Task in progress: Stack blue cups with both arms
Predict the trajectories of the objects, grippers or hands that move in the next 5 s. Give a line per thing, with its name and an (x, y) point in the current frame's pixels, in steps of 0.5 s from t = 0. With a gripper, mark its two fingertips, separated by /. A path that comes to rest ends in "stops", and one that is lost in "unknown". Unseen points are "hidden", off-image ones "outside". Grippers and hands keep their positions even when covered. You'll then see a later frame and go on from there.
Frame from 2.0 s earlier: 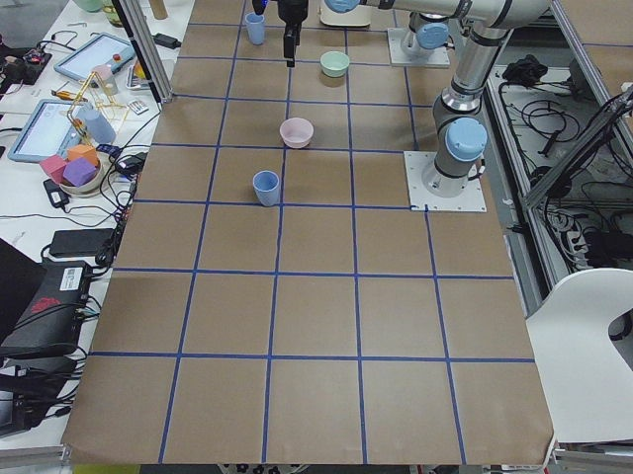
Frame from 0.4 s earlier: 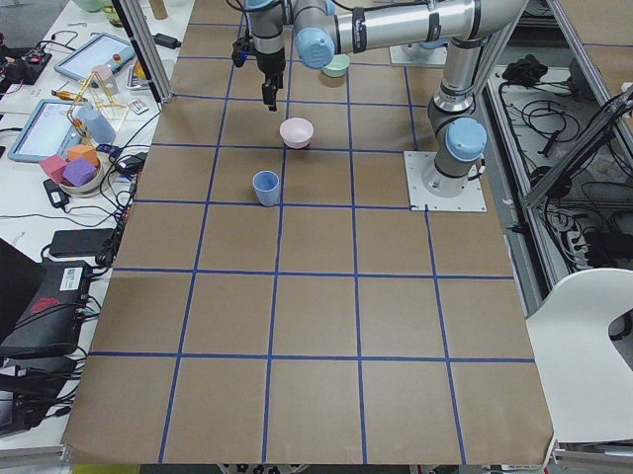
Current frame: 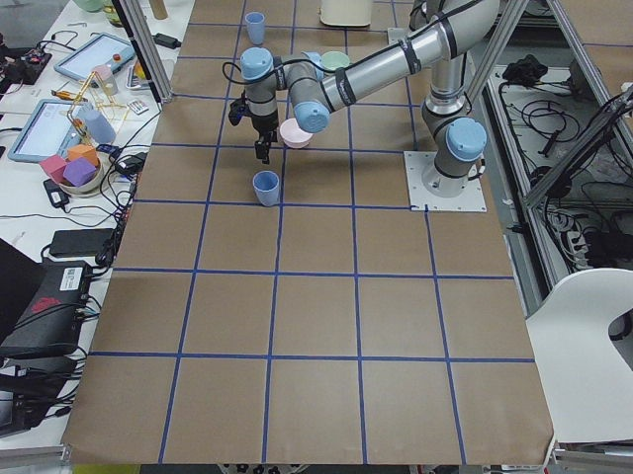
blue cup: (266, 188) (263, 186) (259, 184) (255, 182) (249, 136) (261, 110) (278, 89) (286, 83) stops
blue cup: (255, 28) (255, 28) (255, 28) (255, 28) hidden hidden (255, 28) (255, 28) (255, 28) hidden (291, 22)
robot's left gripper: (267, 165)/(275, 146) (268, 177)/(275, 158) (269, 173)/(271, 169) (259, 165)/(259, 165) (248, 124)/(248, 124) (262, 77)/(262, 77) (283, 65)/(283, 64) (286, 71)/(286, 70) (288, 78)/(287, 67) (272, 63)/(270, 47) (270, 62)/(272, 43)
robot's right gripper: outside outside outside (253, 3)/outside (251, 15)/(251, 3) (259, 23)/(259, 11) (259, 26)/(259, 18) (259, 24)/(259, 24) (259, 19)/(259, 19) (269, 3)/(269, 3) (285, 2)/(285, 2)

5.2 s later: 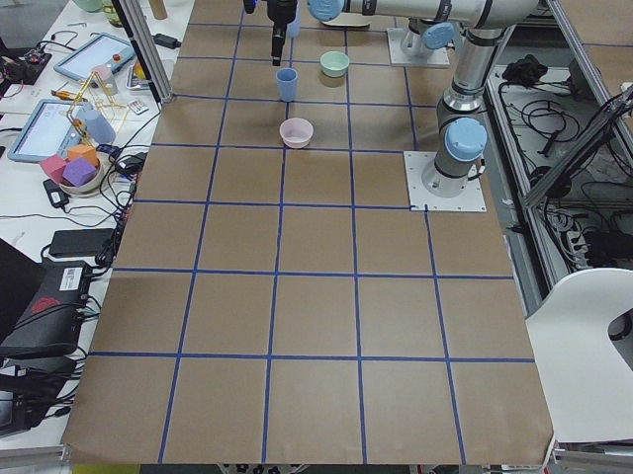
blue cup: (291, 22) (286, 39) (286, 48) (285, 55) (285, 62) (286, 69) stops
robot's left gripper: (276, 65)/(279, 47) (293, 79)/(296, 60) (297, 78)/(298, 58) stops
robot's right gripper: (290, 10)/(289, 10) (290, 31)/(290, 30) (289, 44)/(289, 43) (289, 52)/(289, 51) (288, 55)/(288, 54) (284, 61)/(284, 57) (281, 51)/(281, 38) (284, 21)/(284, 8) (292, 2)/outside outside outside

